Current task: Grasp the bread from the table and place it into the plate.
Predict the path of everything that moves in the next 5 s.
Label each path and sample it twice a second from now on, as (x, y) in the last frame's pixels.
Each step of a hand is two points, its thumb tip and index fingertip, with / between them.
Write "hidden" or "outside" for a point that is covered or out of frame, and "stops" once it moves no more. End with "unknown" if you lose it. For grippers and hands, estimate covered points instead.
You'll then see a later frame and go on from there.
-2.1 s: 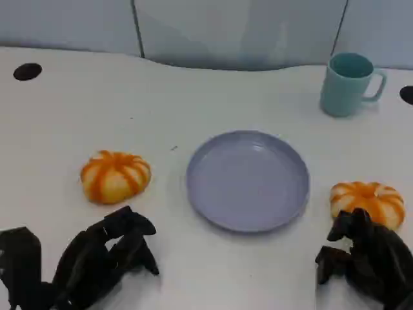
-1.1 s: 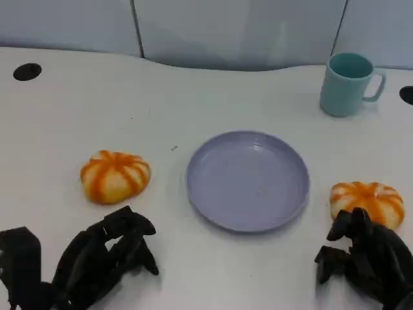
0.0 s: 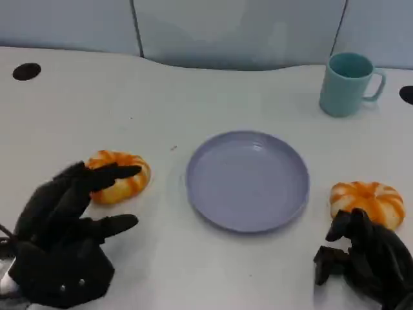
orange striped bread bun: (116, 177) (116, 177) (116, 177) (116, 177) (116, 177) (122, 179) (125, 181) (124, 183) (131, 174) (150, 151) (169, 127)
left black robot hand: (136, 220)/(139, 169) (129, 210)/(138, 156) (123, 199)/(137, 142) (118, 194)/(136, 138) (117, 203)/(133, 156) (121, 201)/(134, 161) (124, 200)/(135, 164) (125, 203)/(134, 167) (133, 195)/(140, 158) (152, 173)/(157, 133) (170, 151)/(174, 108)
right black robot hand: (319, 253)/(328, 239) (317, 253)/(327, 238) (315, 253)/(325, 238) (314, 254)/(325, 238) (319, 264)/(330, 248) (323, 274)/(334, 259) (324, 278)/(336, 262) (324, 278)/(336, 262) (324, 277)/(335, 261) (321, 274)/(332, 259) (318, 272)/(328, 257)

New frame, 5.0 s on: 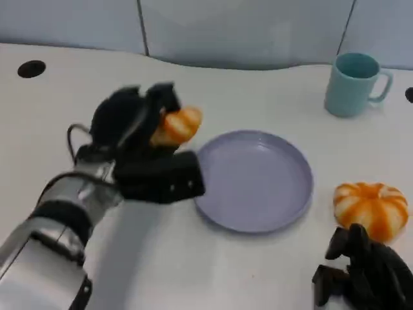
orange striped bread bun: (169, 127) (230, 138) (250, 156) (242, 169) (235, 177) (229, 183) stops
left black robot hand: (170, 151)/(174, 108) (222, 160)/(241, 122) (235, 176)/(264, 144) (229, 186)/(264, 144) (227, 189)/(268, 126) (230, 184)/(268, 106) (228, 152)/(240, 87) (186, 145)/(200, 98) (149, 159)/(165, 129) (134, 185)/(147, 176) (133, 203)/(142, 199)
right black robot hand: (318, 272)/(328, 257) (317, 270)/(328, 255) (314, 269)/(325, 254) (313, 269)/(324, 254) (313, 269)/(324, 254) (313, 269)/(324, 255) (314, 270)/(325, 255) (315, 269)/(326, 254) (314, 265)/(325, 250) (315, 262)/(326, 247) (315, 262)/(325, 247)

